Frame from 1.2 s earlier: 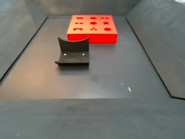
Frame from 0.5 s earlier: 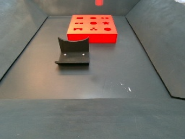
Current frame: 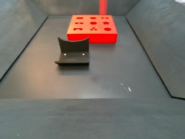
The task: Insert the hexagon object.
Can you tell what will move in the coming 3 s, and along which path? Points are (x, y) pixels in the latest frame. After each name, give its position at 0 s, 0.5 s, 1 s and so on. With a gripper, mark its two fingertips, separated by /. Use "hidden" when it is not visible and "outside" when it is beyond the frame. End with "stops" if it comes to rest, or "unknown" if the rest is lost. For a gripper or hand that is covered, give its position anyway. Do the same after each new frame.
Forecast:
red hexagonal peg: (103, 6) (105, 9) (107, 12) (110, 14) (111, 15) (110, 16) (109, 17)
robot gripper: outside outside outside (108, 2)/(116, 1) (108, 4)/(116, 3) (107, 7)/(115, 5) (106, 10)/(114, 8)

